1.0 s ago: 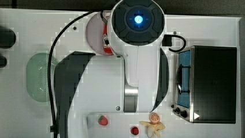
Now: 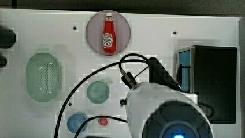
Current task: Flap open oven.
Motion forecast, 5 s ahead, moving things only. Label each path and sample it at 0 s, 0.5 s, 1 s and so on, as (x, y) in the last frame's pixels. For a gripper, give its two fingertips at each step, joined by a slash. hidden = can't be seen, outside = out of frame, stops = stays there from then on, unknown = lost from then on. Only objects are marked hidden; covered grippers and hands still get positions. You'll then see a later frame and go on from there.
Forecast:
blue oven door with black handle: (184, 79) (184, 79) (184, 79) (184, 79) (184, 79) (184, 79) (181, 79) (178, 79) (175, 79) (171, 79) (166, 78)
gripper: (142, 97)/(134, 85) (148, 93)/(141, 87) (173, 87)/(165, 84) (196, 87)/(188, 84) (196, 81)/(189, 80) (190, 84)/(184, 84) (191, 83)/(184, 82) (188, 81)/(181, 81) (178, 78)/(171, 78) (155, 78)/(150, 78) (150, 80)/(145, 80)

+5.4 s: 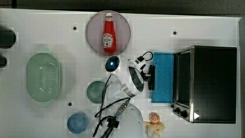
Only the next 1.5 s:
gripper: (149, 79)/(144, 79) (144, 75)/(139, 74) (131, 67)/(126, 64) (133, 57)/(127, 51)

